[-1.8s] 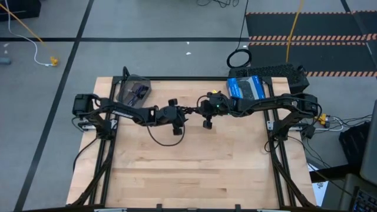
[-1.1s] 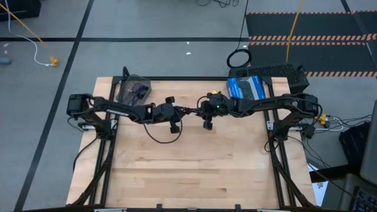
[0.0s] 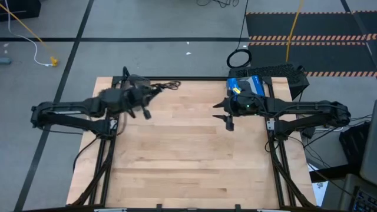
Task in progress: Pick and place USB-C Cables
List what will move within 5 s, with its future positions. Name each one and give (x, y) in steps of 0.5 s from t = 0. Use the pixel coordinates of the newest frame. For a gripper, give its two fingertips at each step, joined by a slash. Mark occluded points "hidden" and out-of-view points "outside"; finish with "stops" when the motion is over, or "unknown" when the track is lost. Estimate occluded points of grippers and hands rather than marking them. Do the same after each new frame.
coiled black USB-C cable: (166, 86) (148, 80) (141, 67) (138, 67) (136, 74) hidden hidden hidden hidden (133, 90) (133, 90)
robot's left gripper: (160, 90)/(161, 92) (144, 87)/(144, 88) (134, 76)/(135, 77) (129, 73)/(130, 74) (131, 85)/(132, 85) (130, 95)/(131, 96) (130, 95)/(133, 97) (130, 93)/(135, 96) (156, 97)/(158, 102) (164, 111)/(164, 117) (165, 116)/(164, 119)
robot's right gripper: (213, 115)/(213, 107) (214, 117)/(214, 109) (213, 116)/(213, 108) (213, 116)/(213, 108) (213, 116)/(213, 108) (213, 116)/(213, 108) (213, 116)/(213, 108) (213, 116)/(213, 108) (213, 116)/(213, 108) (212, 119)/(213, 111) (212, 123)/(211, 120)

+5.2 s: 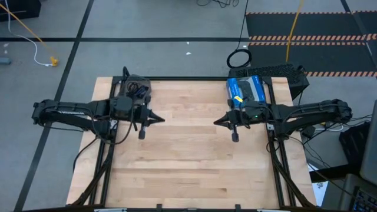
robot's left gripper: (165, 120)/(165, 120) (162, 123)/(162, 123) (157, 126)/(157, 126) (153, 127)/(153, 127) (151, 126)/(151, 127) (151, 127)/(151, 127) (149, 126)/(149, 126) stops
robot's right gripper: (214, 123)/(214, 123) (223, 123)/(223, 123) (227, 130)/(227, 130) (229, 132)/(229, 132) (231, 131)/(231, 131) (237, 129)/(237, 129) stops

